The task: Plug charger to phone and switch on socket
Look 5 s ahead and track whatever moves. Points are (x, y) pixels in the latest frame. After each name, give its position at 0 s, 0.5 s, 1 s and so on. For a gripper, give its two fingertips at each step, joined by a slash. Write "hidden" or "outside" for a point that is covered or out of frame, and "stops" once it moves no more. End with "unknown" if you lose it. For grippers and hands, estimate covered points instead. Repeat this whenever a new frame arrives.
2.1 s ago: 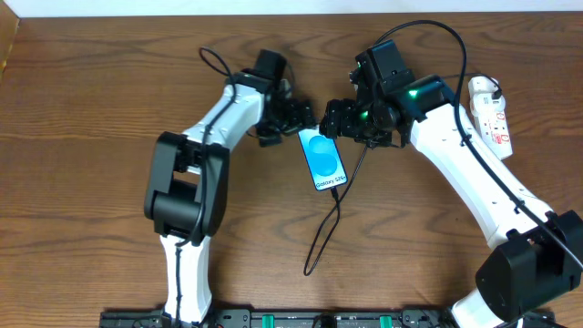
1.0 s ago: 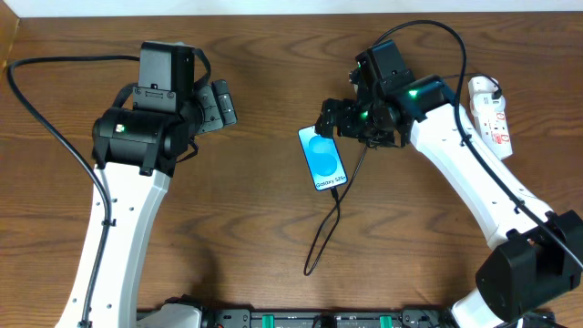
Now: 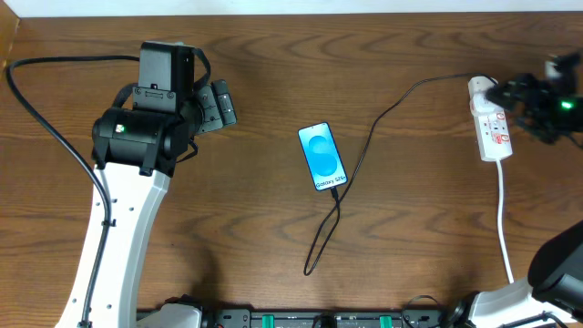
robot's right gripper: (486, 93)/(513, 117) (523, 95)/(556, 116) (510, 102)/(536, 123) (478, 102)/(502, 114) (474, 100)/(500, 110) (479, 104)/(508, 116) (476, 103)/(504, 117) (474, 104)/(502, 117) (472, 103)/(497, 116) (474, 100)/(500, 116) (482, 106)/(512, 128)

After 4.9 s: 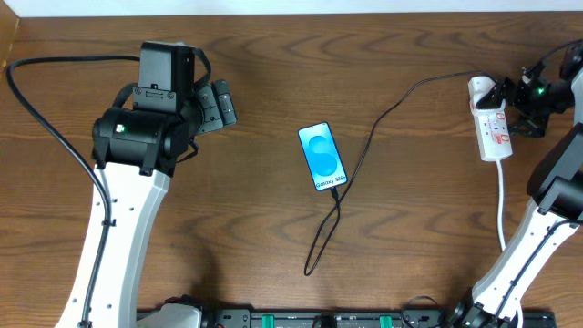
robot's right gripper: (481, 106)/(510, 129) (493, 94)/(525, 114) (482, 91)/(512, 107) (479, 92)/(511, 107) (476, 97)/(508, 111) (472, 102)/(503, 116) (470, 99)/(499, 113) (470, 99)/(499, 113) (469, 101)/(498, 115) stops

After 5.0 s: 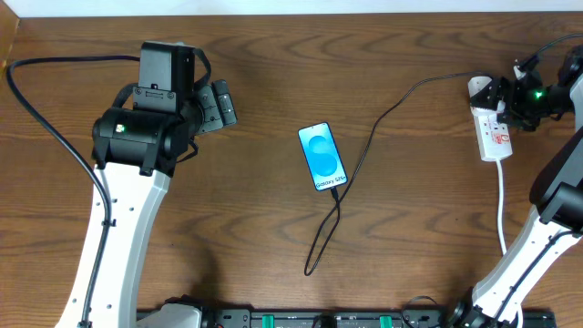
robot's left gripper: (172, 112)/(222, 99) (172, 112)/(222, 99) (172, 112)/(222, 99) (172, 112)/(222, 99) (172, 112)/(222, 99) (172, 112)/(222, 99) (171, 103)/(221, 90) (156, 119)/(204, 105) (132, 148)/(177, 137) (126, 179)/(169, 167) (146, 191)/(186, 176)
robot's right gripper: (471, 101)/(497, 118) (473, 105)/(501, 122) (498, 88)/(534, 108) (539, 67)/outside (548, 67)/outside stops

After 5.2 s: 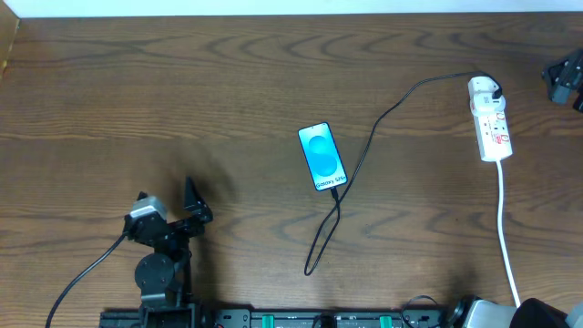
robot's right gripper: (548, 67)/outside (548, 67)/outside (548, 67)/outside (548, 67)/outside (548, 67)/outside (537, 59)/outside (443, 91)/(499, 80) (424, 160)/(476, 144) (422, 178)/(472, 167) (423, 187)/(472, 178) (423, 186)/(472, 178)

